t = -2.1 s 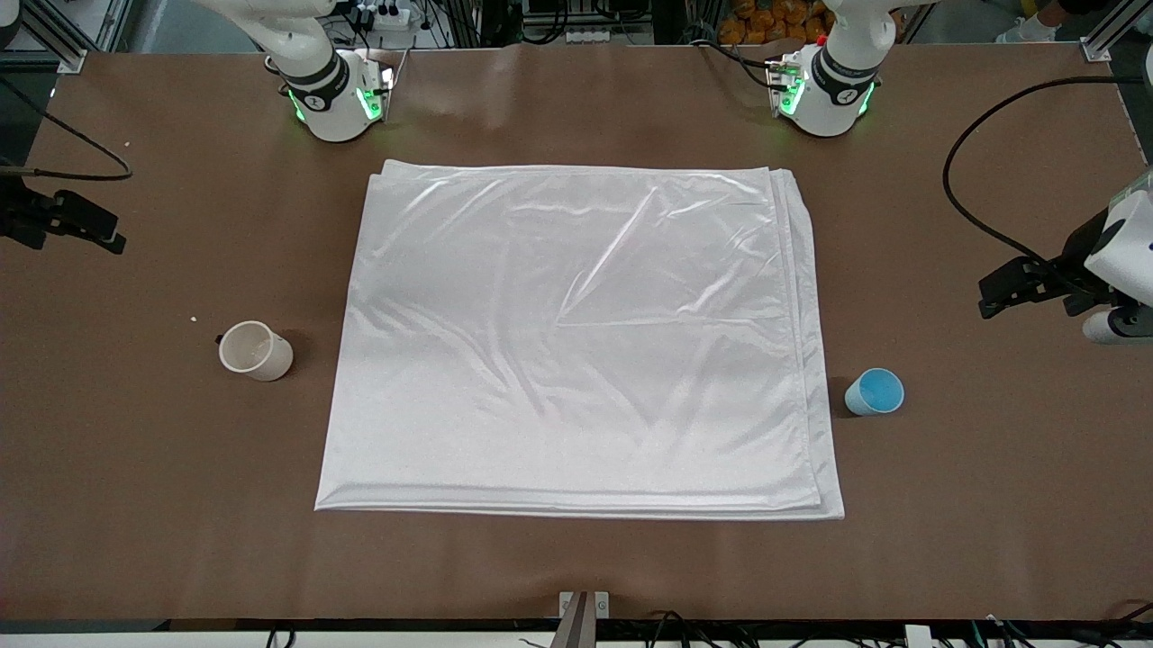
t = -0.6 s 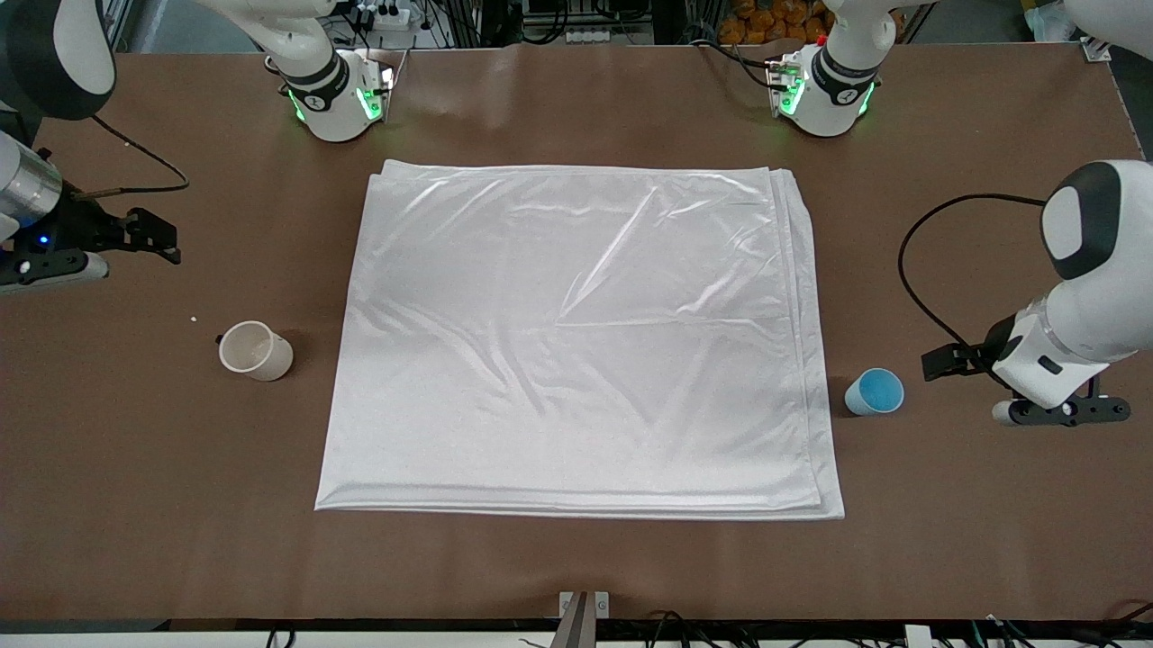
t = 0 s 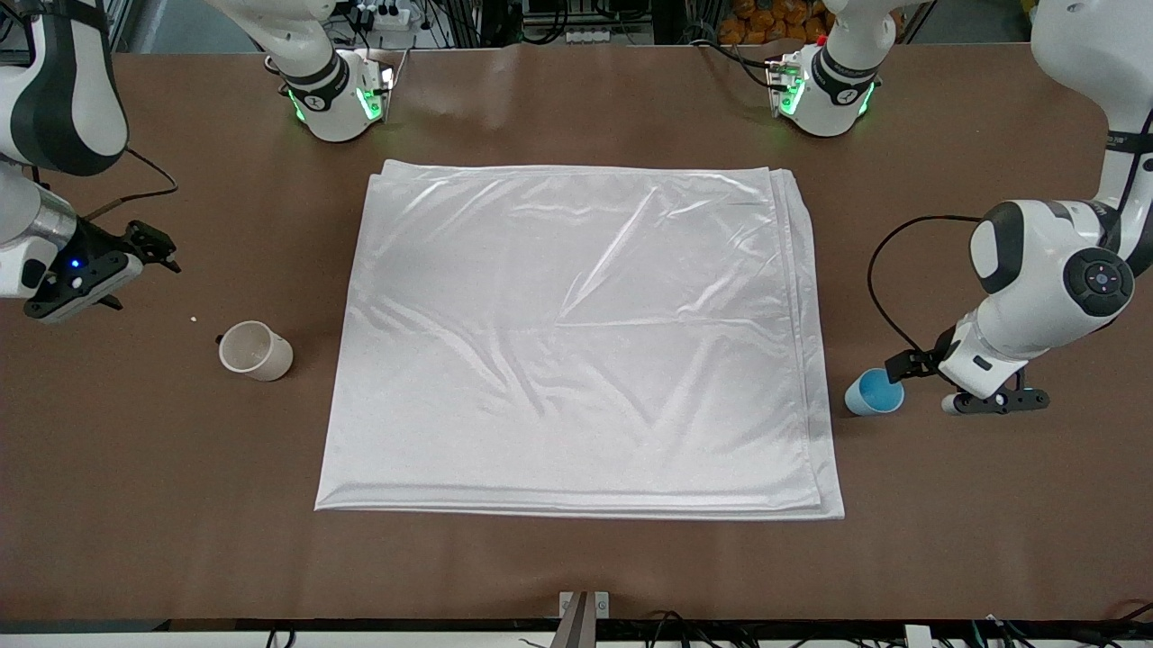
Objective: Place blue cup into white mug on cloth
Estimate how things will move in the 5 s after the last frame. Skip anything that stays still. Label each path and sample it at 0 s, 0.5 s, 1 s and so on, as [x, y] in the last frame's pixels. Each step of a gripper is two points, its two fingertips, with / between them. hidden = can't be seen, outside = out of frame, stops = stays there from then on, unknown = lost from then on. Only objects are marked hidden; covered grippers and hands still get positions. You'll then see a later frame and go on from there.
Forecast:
white mug: [254, 351] [254, 351] [254, 351] [254, 351] [254, 351] [254, 351] [254, 351] [268, 356] [303, 367] [391, 356] [470, 346]
robot's left gripper: [893, 379]/[945, 375] [884, 386]/[933, 382] [879, 391]/[913, 388] [884, 394]/[887, 394] [888, 401]/[891, 401] [881, 407]/[883, 407] [887, 410]/[889, 410] [904, 409]/[907, 409] stops
robot's right gripper: [120, 303]/[174, 269] [151, 340]/[194, 300] [167, 355]/[197, 309] [187, 364]/[211, 319] [203, 365]/[222, 322] [215, 361]/[232, 318] [224, 357]/[238, 323] [239, 350]/[243, 341] [268, 380]/[270, 371] [360, 375]/[361, 365] [435, 362]/[436, 353]

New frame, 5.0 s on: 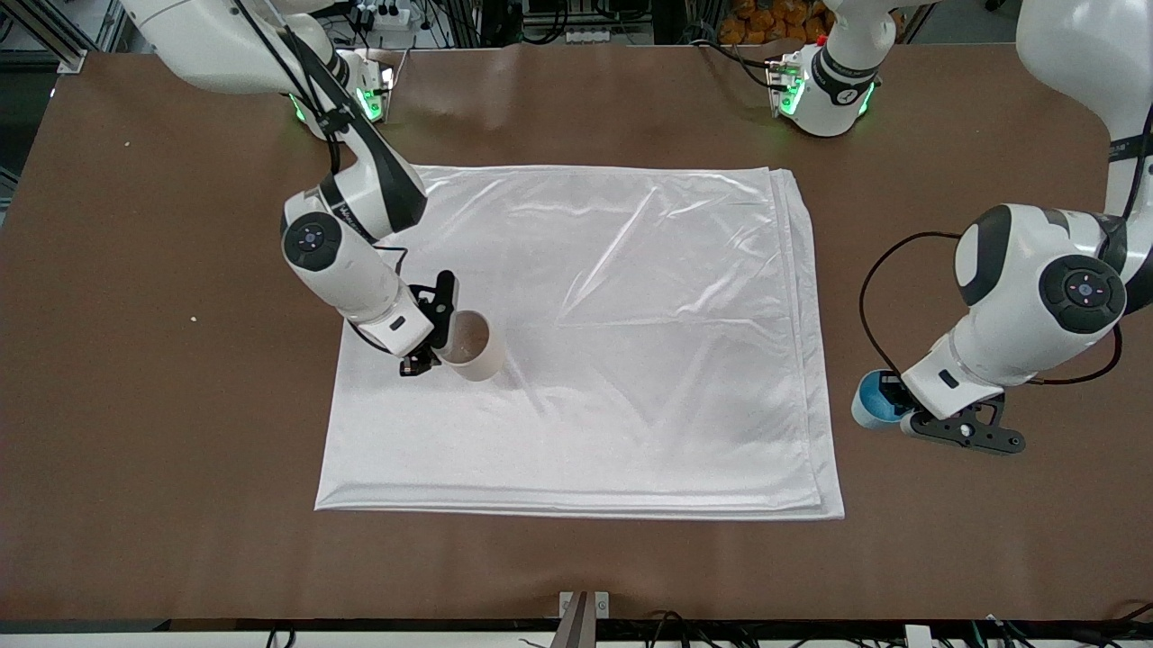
white mug: [470, 346] [521, 335] [536, 330] [552, 326] stops
blue cup: [881, 400] [872, 365] [870, 367] [867, 368] [869, 367] [873, 364] [821, 329] [725, 285] [604, 278] [568, 295] [558, 306]
robot's left gripper: [898, 410]/[902, 410] [891, 376]/[894, 377] [878, 379]/[881, 379] [886, 382]/[889, 382] [887, 376]/[890, 377] [894, 371]/[898, 372] [884, 334]/[887, 334] [739, 289]/[742, 289] [618, 284]/[621, 284] [586, 297]/[589, 298] [576, 310]/[579, 310]
robot's right gripper: [435, 362]/[436, 353] [482, 347]/[483, 338] [515, 338]/[516, 329] [521, 329]/[522, 320] [517, 331]/[518, 322] [514, 344]/[520, 316] [469, 327]/[492, 282] [372, 295]/[417, 252] [264, 256]/[325, 219] [222, 259]/[287, 226] [182, 256]/[254, 235]

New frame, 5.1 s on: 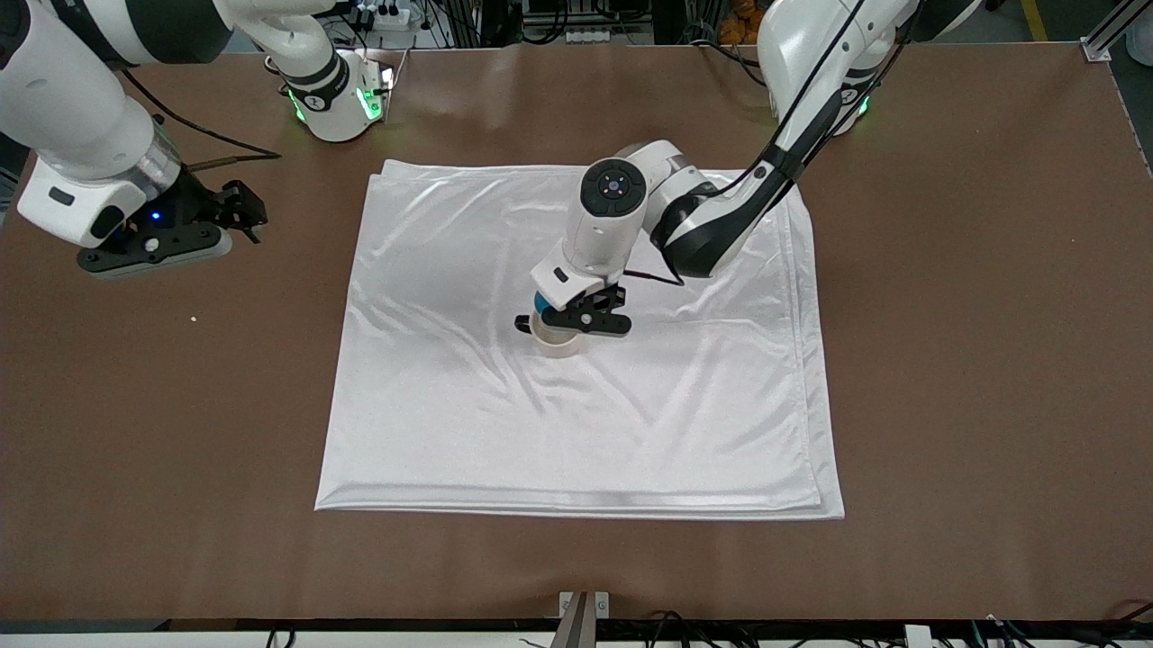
robot's left gripper: [575, 312]/[578, 312] [572, 312]/[575, 312] [556, 318]/[575, 320] [552, 330]/[607, 335] [666, 349]/[731, 341] [804, 363]/[872, 353] [925, 353]/[995, 341] [973, 340]/[1041, 327] [976, 332]/[1045, 319] [977, 313]/[1046, 300] [978, 308]/[1047, 295]
robot's right gripper: [179, 254]/[253, 237] [139, 254]/[209, 247] [101, 246]/[172, 243] [75, 242]/[145, 243] stops

